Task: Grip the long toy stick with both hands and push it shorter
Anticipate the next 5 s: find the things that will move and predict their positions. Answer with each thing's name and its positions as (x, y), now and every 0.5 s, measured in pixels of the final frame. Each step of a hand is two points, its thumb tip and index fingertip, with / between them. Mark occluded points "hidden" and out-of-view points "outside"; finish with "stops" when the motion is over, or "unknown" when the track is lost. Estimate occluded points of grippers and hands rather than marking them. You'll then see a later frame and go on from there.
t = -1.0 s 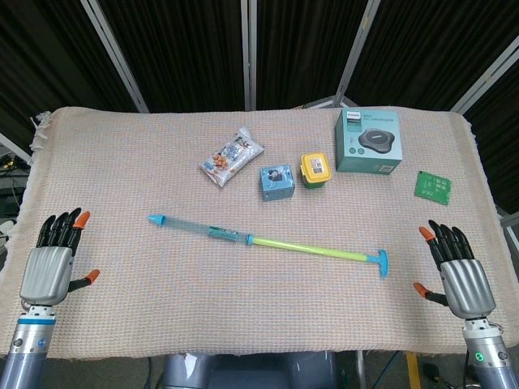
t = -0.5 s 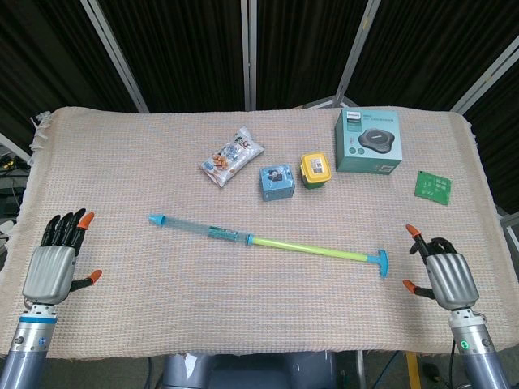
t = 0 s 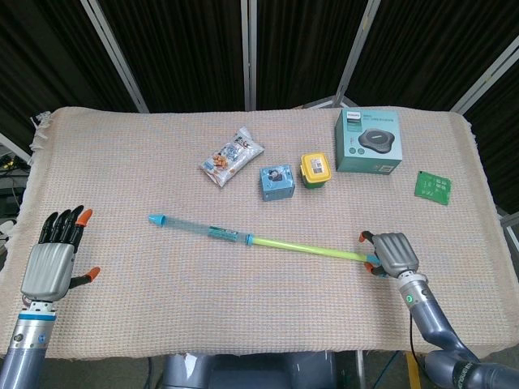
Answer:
left robot hand: (99, 268)/(91, 210) (100, 268)/(92, 211) (101, 268)/(95, 210) (105, 265)/(103, 208) (137, 245)/(148, 203) (165, 243)/(173, 220) (169, 236)/(174, 224) (180, 233)/(185, 221) (201, 234)/(206, 221) (205, 236)/(210, 215) (187, 239)/(193, 195)
right robot hand: (365, 263)/(361, 241) (358, 262)/(355, 250) (361, 262)/(358, 252) (362, 261)/(358, 252) (365, 260)/(362, 251) (365, 260)/(362, 251) (363, 257)/(360, 248) (352, 249)/(350, 240) (333, 242)/(330, 234) (326, 244)/(322, 226) (343, 252)/(335, 208)

